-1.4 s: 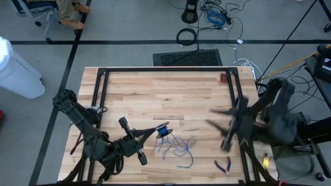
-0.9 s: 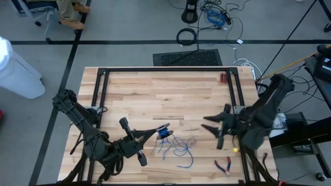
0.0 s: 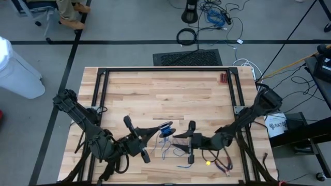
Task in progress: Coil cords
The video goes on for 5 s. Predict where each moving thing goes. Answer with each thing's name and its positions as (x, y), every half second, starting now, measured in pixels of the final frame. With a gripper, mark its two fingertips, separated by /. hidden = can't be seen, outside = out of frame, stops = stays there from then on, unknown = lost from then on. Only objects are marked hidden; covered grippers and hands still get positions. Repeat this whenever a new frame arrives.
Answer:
black spool of blue wire: (167, 130) (167, 131) (167, 132) (168, 132) (166, 129) (165, 138) (158, 146) (154, 140) (154, 132) (157, 128) (159, 129)
robot's left gripper: (159, 128)/(159, 129) (159, 130)/(160, 130) (160, 130)/(160, 131) (160, 130)/(160, 131) (158, 125)/(158, 125) (159, 136)/(159, 136) (151, 148)/(151, 148) (144, 139)/(144, 139) (145, 130)/(146, 130) (148, 128)/(148, 128) (151, 127)/(151, 128)
robot's right gripper: (172, 144)/(172, 138) (168, 144)/(169, 136) (167, 140)/(167, 134) (166, 138)/(166, 137) (168, 155)/(168, 155) (187, 142)/(187, 142) (183, 136)/(183, 136) (184, 128)/(184, 128) (189, 133)/(189, 133) (181, 141)/(182, 136) (162, 144)/(164, 138)

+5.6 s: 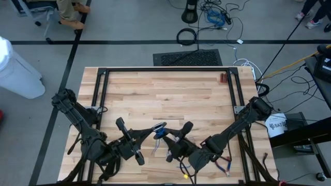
black spool of blue wire: (161, 131) (161, 133) (159, 134) (157, 134) (147, 150) (142, 171) (151, 137) (160, 127) (164, 126) (166, 131) (167, 134)
robot's left gripper: (153, 130)/(153, 130) (154, 131)/(154, 132) (153, 126)/(153, 126) (150, 134)/(150, 134) (140, 150)/(140, 150) (133, 167)/(133, 167) (145, 140)/(145, 140) (152, 123)/(152, 124) (155, 124)/(156, 124) (159, 131)/(159, 132) (159, 132)/(160, 132)
robot's right gripper: (161, 133)/(164, 128) (161, 134)/(161, 133) (168, 149)/(168, 149) (178, 142)/(178, 142) (178, 132)/(178, 132) (174, 128)/(174, 128) (173, 130)/(174, 128) (177, 143)/(178, 139) (177, 147)/(178, 142) (170, 149)/(171, 145) (165, 138)/(168, 131)

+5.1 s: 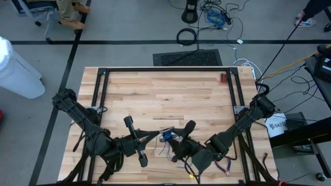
black spool of blue wire: (168, 134) (167, 136) (166, 130) (163, 135) (154, 147) (154, 146) (156, 140) (159, 139) (162, 143) stops
robot's left gripper: (159, 132)/(160, 133) (159, 134)/(160, 134) (158, 129)/(159, 129) (157, 135)/(157, 135) (147, 147)/(147, 147) (144, 146)/(144, 146) (147, 138)/(147, 138) (149, 137)/(150, 137) (154, 140)/(154, 140) stops
robot's right gripper: (164, 135)/(167, 128) (161, 131)/(162, 130) (168, 150)/(168, 150) (185, 139)/(185, 139) (183, 131)/(183, 131) (178, 134)/(178, 134) (173, 144)/(173, 141) (171, 143)/(173, 137) (169, 146)/(171, 140) (168, 153)/(168, 146) (167, 150)/(167, 149)

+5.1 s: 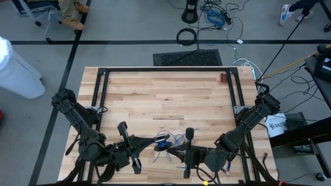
black spool of blue wire: (163, 143) (161, 126) (158, 124) (156, 134) (156, 145) (156, 151) (157, 150) (157, 147) (158, 141) (160, 131) (160, 131)
robot's left gripper: (154, 140)/(154, 140) (153, 122)/(153, 122) (152, 124)/(152, 125) (148, 132)/(149, 133) (148, 144)/(148, 144) (149, 150)/(149, 150) (150, 150)/(150, 150) (150, 148)/(150, 148) (150, 141)/(150, 141) (152, 129)/(152, 129) (153, 130)/(153, 130)
robot's right gripper: (167, 149)/(167, 149) (166, 155)/(166, 155) (171, 144)/(171, 144) (183, 133)/(183, 133) (186, 130)/(186, 130) (179, 129)/(179, 129) (174, 145)/(174, 145) (175, 151)/(175, 149) (170, 149)/(170, 143) (168, 144)/(169, 139) (168, 141)/(170, 135)

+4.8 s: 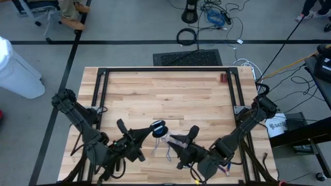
black spool of blue wire: (159, 129) (162, 135) (162, 136) (163, 136) (163, 137) (163, 137) (163, 135) (163, 133) (163, 132) (164, 134) (164, 135)
robot's left gripper: (152, 129)/(152, 129) (155, 134)/(155, 134) (155, 134)/(155, 134) (155, 135)/(156, 135) (156, 136)/(156, 136) (156, 136)/(156, 136) (156, 137)/(156, 137) (156, 132)/(156, 132) (156, 131)/(156, 131) (157, 133)/(157, 133) (157, 134)/(157, 134)
robot's right gripper: (169, 141)/(171, 136) (167, 137)/(169, 131) (166, 138)/(168, 133) (165, 139)/(166, 136) (165, 139)/(165, 138) (164, 140)/(166, 136) (163, 143)/(163, 143) (165, 142)/(165, 142) (166, 143)/(169, 136) (165, 138)/(168, 132) (165, 137)/(166, 136)

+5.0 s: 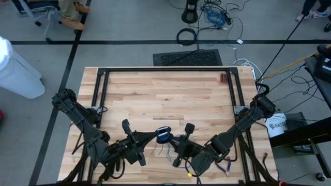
black spool of blue wire: (164, 135) (164, 135) (164, 135) (164, 134) (164, 134) (165, 132) (163, 123) (159, 131) (152, 144) (156, 143) (158, 142)
robot's left gripper: (157, 134)/(157, 134) (157, 134)/(157, 134) (157, 134)/(157, 134) (157, 134)/(157, 134) (157, 134)/(157, 134) (158, 130)/(158, 130) (156, 123)/(156, 123) (153, 130)/(153, 130) (145, 144)/(145, 144) (147, 147)/(147, 147) (149, 131)/(150, 131)
robot's right gripper: (165, 137)/(166, 136) (165, 139)/(167, 134) (164, 140)/(166, 135) (163, 142)/(166, 135) (165, 139)/(165, 139) (165, 140)/(165, 140) (164, 145)/(164, 145) (173, 146)/(173, 146) (180, 134)/(180, 134) (174, 136)/(174, 136) (169, 151)/(169, 151)

